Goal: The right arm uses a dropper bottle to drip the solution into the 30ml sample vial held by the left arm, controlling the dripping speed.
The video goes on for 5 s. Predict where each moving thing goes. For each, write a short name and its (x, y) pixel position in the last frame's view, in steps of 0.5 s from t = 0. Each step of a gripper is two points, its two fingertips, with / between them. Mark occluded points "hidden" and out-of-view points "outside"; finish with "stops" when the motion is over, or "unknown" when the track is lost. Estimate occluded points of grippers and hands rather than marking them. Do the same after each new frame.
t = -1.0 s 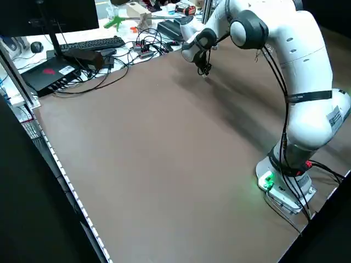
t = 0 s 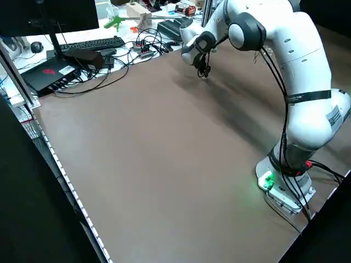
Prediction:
left gripper: (202, 74)/(207, 75) (199, 71)/(208, 72) (196, 67)/(208, 70) (194, 62)/(209, 65) (195, 48)/(211, 50) (201, 38)/(217, 39) (208, 28)/(223, 28) (212, 22)/(227, 22) outside outside outside

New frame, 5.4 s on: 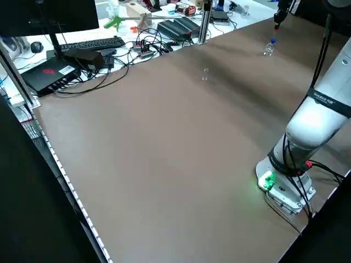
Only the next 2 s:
dropper with red bulb: (274, 35) (273, 38) (273, 41) stops

